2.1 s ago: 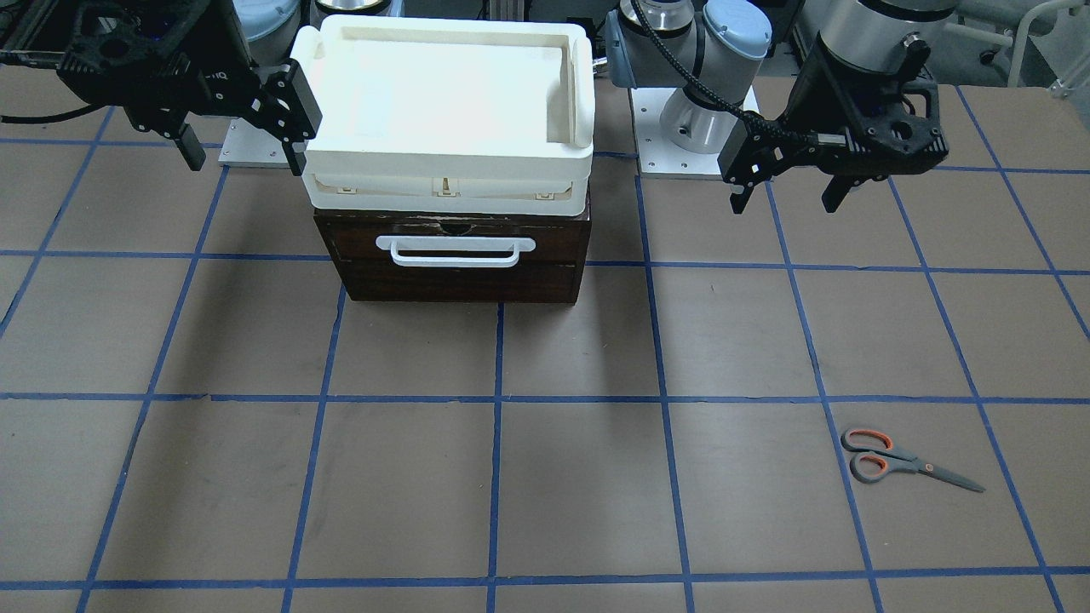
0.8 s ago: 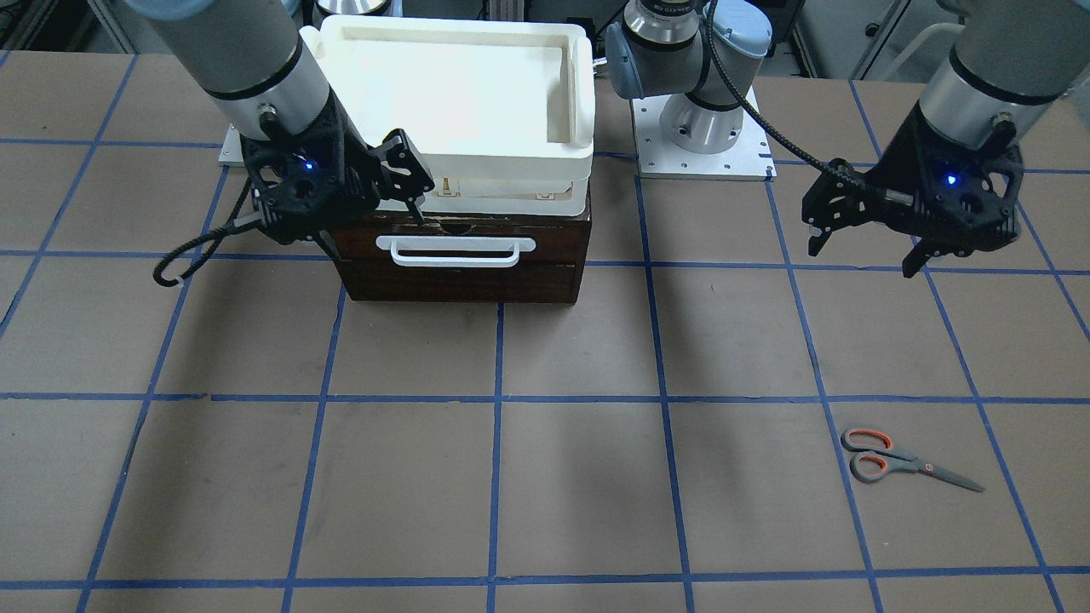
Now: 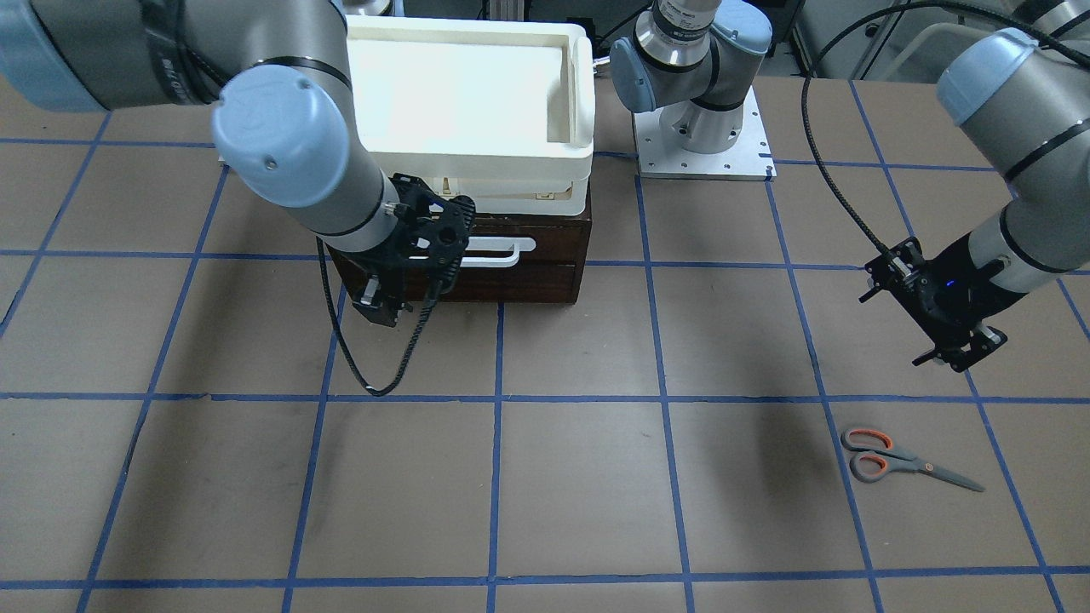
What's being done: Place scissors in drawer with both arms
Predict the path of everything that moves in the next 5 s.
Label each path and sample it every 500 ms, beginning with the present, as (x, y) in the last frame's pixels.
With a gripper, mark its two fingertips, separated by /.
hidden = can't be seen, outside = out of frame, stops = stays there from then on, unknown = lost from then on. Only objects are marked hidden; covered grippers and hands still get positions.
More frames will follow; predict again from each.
wooden drawer with white handle: (455, 243) (455, 243) (455, 243) (455, 243) (455, 243) (455, 243) (458, 255) (458, 263) (458, 271) (459, 281) (458, 292)
robot's left gripper: (913, 357)/(863, 301) (922, 397)/(890, 336) (910, 428)/(893, 367) (920, 458)/(907, 398) (920, 483)/(914, 426) (913, 488)/(909, 432) (910, 493)/(905, 439) (903, 487)/(899, 443) (899, 481)/(897, 448) (901, 473)/(900, 452) (906, 472)/(905, 450)
robot's right gripper: (425, 231)/(400, 298) (440, 246)/(441, 310) (441, 246)/(446, 308) (441, 244)/(445, 305) (441, 245)/(445, 305) (443, 258)/(446, 304) (447, 279)/(450, 319) (452, 303)/(455, 344) (453, 327)/(456, 368) (456, 348)/(459, 389) (456, 367)/(460, 406)

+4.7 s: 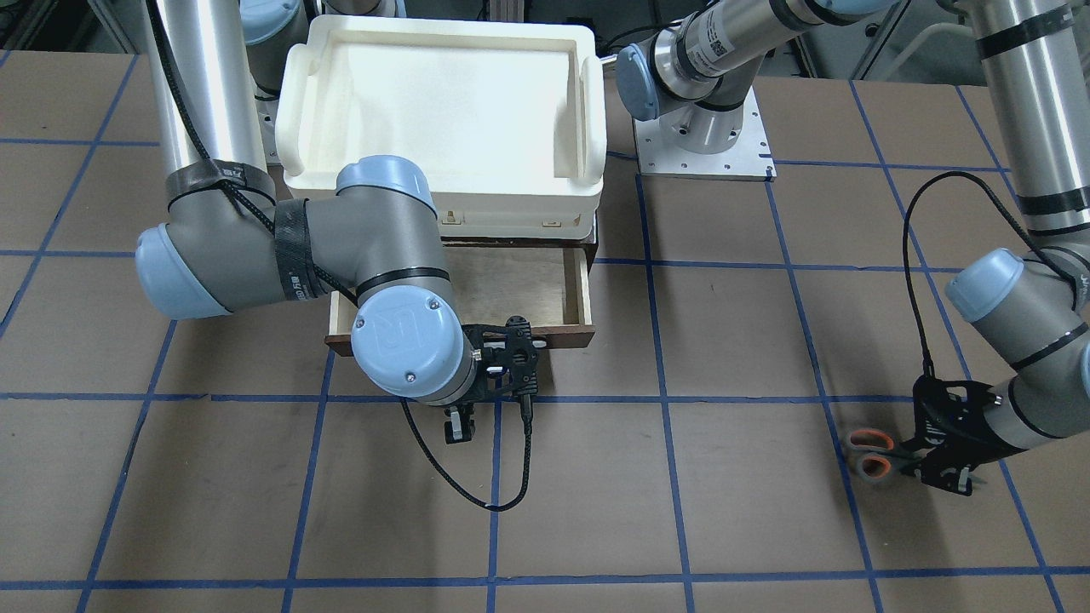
orange-handled scissors: (904, 461) (911, 452) (918, 442) (922, 432) (905, 411) (878, 384) (846, 359) (760, 339) (671, 317) (585, 297) (517, 285)
wooden drawer with white handle: (460, 286) (457, 297) (454, 307) stops
robot's left gripper: (902, 471)/(901, 450) (911, 470)/(909, 449) (918, 455)/(916, 433) (921, 446)/(919, 424) (922, 424)/(920, 402) (909, 394)/(906, 371) (856, 375)/(854, 351) (776, 359)/(774, 334) (679, 333)/(681, 309) (583, 304)/(587, 281) (519, 295)/(523, 272)
robot's right gripper: (457, 357)/(461, 398) (453, 376)/(457, 416) (447, 394)/(452, 436) (447, 401)/(452, 446) (444, 382)/(449, 454) (428, 342)/(426, 419) (409, 228)/(373, 297) (386, 141)/(308, 175) (341, 138)/(248, 149) (311, 152)/(217, 154) (310, 153)/(218, 154)

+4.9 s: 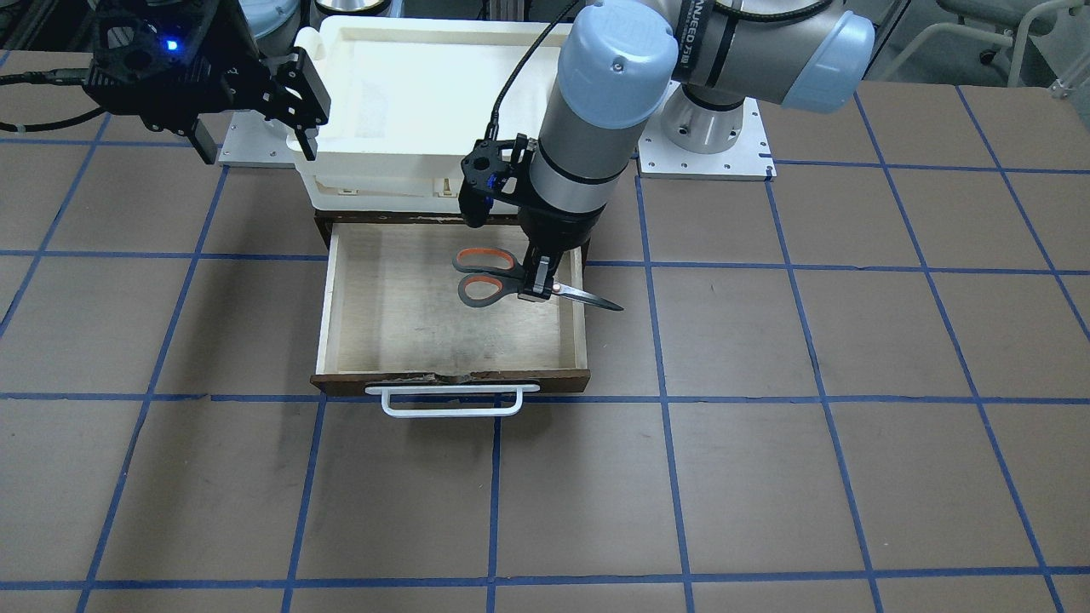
orange-handled scissors: (523, 284) (496, 288) (470, 291) (465, 295) (461, 299) (459, 307) stops
robot's left gripper: (527, 294)/(532, 271) (492, 300)/(495, 278) (470, 300)/(472, 278) (466, 308)/(468, 286) (463, 307)/(465, 285) (462, 313)/(465, 287) (471, 318)/(475, 259) (542, 308)/(530, 244) (651, 312)/(614, 247) (712, 296)/(646, 245) (755, 262)/(673, 235)

